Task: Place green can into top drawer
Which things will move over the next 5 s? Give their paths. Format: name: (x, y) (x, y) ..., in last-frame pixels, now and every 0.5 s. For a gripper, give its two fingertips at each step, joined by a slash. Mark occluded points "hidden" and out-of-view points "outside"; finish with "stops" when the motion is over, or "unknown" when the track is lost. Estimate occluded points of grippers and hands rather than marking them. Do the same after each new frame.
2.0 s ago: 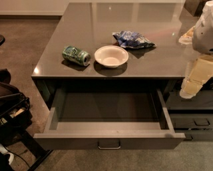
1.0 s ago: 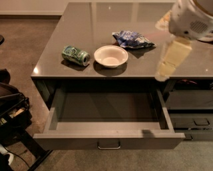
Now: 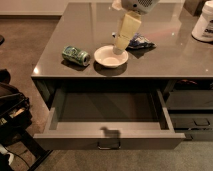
robot gripper with yellow fingers: (117, 52)/(114, 6) (112, 52)/(115, 7) (99, 49)/(106, 9) (95, 51)/(102, 17) (91, 53)/(100, 18) (85, 54)/(95, 20) (78, 55)/(87, 24) (77, 56)/(87, 25) (73, 59)/(84, 29) (68, 62)/(80, 33) (67, 64)/(79, 36)

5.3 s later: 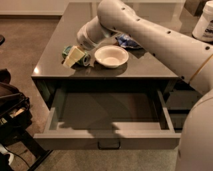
green can: (76, 56) (76, 56) (76, 55) (76, 54) (75, 54) (75, 54) (77, 60) (80, 68) (84, 76) (85, 78) (88, 87)
robot gripper with yellow fingers: (66, 66)/(79, 38) (68, 68)/(80, 41) (69, 65)/(78, 44) (70, 62)/(76, 46) (70, 61)/(76, 46) (70, 60)/(75, 45) (71, 66)/(78, 51) (73, 74)/(82, 59) (75, 82)/(87, 67) (76, 83)/(87, 68) (80, 93)/(91, 78)

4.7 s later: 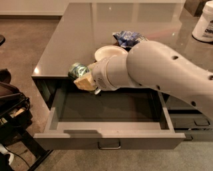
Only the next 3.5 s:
green can: (85, 78) (90, 92) (100, 104) (107, 108) (109, 110) (109, 110) (108, 111) (108, 112)
robot gripper with yellow fingers: (76, 83)/(88, 68) (82, 98)/(93, 83) (93, 109)/(102, 96) (100, 113)/(109, 101) (103, 113)/(112, 104) (103, 113)/(112, 104) (102, 114)/(112, 104) (101, 114)/(111, 105)

